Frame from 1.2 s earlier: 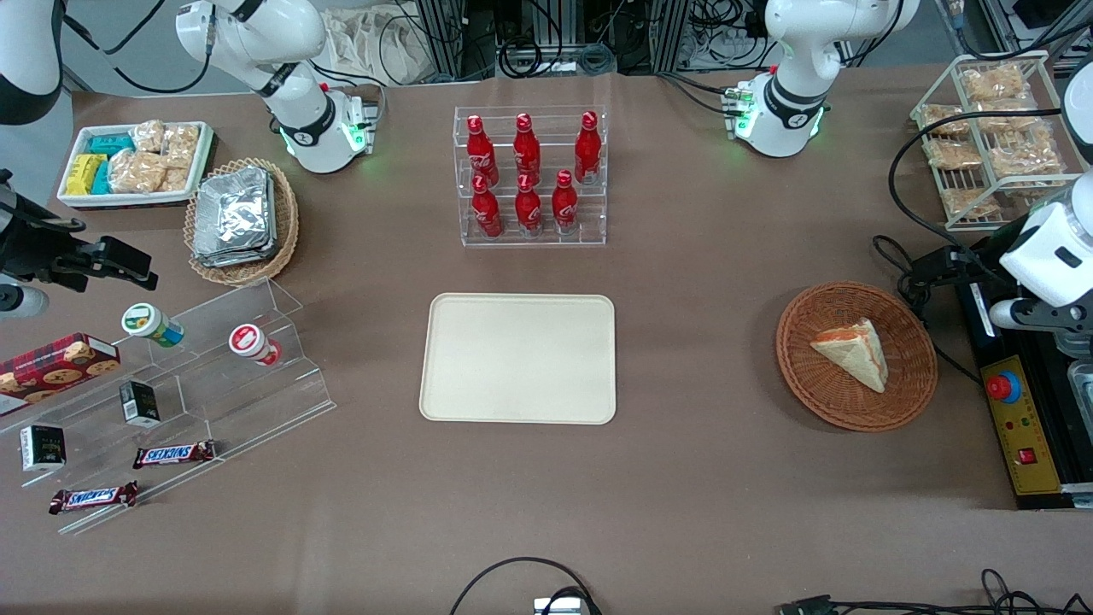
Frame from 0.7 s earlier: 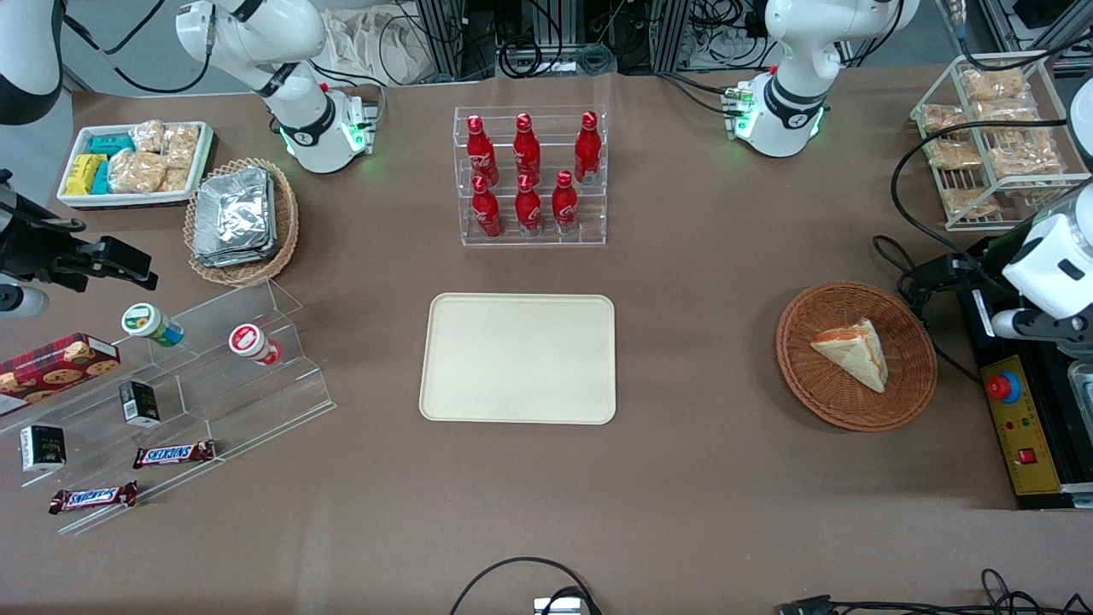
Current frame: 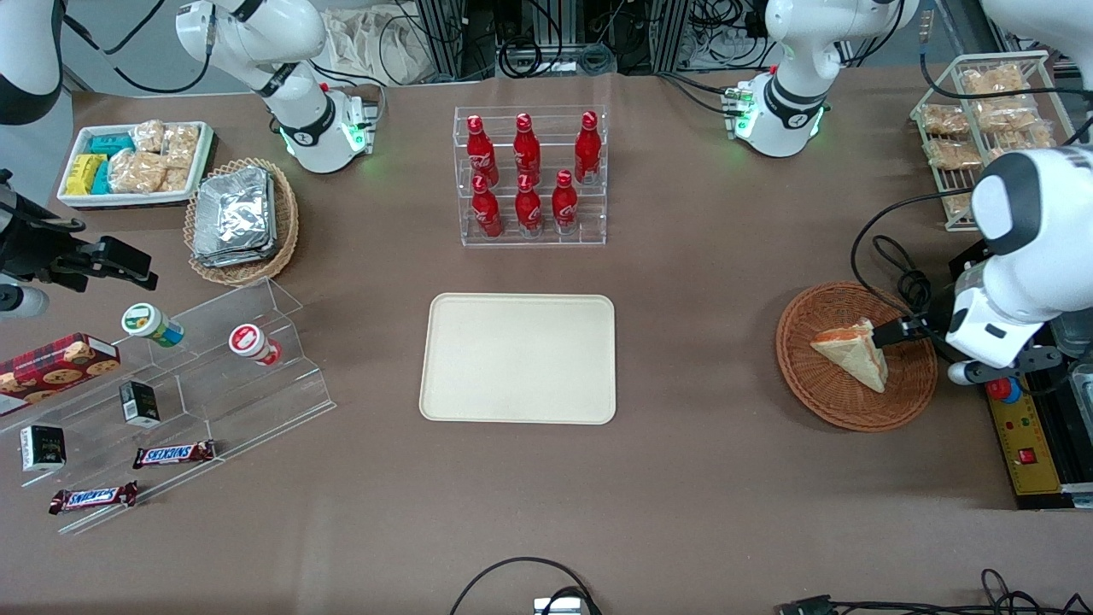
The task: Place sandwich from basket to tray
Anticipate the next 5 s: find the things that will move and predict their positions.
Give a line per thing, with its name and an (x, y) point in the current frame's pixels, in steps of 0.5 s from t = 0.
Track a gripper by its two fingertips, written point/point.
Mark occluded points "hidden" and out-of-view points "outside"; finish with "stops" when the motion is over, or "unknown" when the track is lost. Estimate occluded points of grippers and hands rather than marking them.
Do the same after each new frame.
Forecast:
triangular sandwich: (854, 354) (854, 354) (854, 354) (855, 358) (845, 361) (813, 351) (670, 342) hidden hidden hidden (584, 352)
gripper: (877, 342)/(928, 330) (854, 353)/(895, 332) (847, 361)/(881, 333) (843, 368)/(864, 349) (862, 364)/(875, 354) (812, 351)/(824, 348) (665, 342)/(676, 342) (586, 349)/(596, 350) (574, 347)/(599, 350) (584, 361)/(636, 362) (738, 339)/(800, 323)

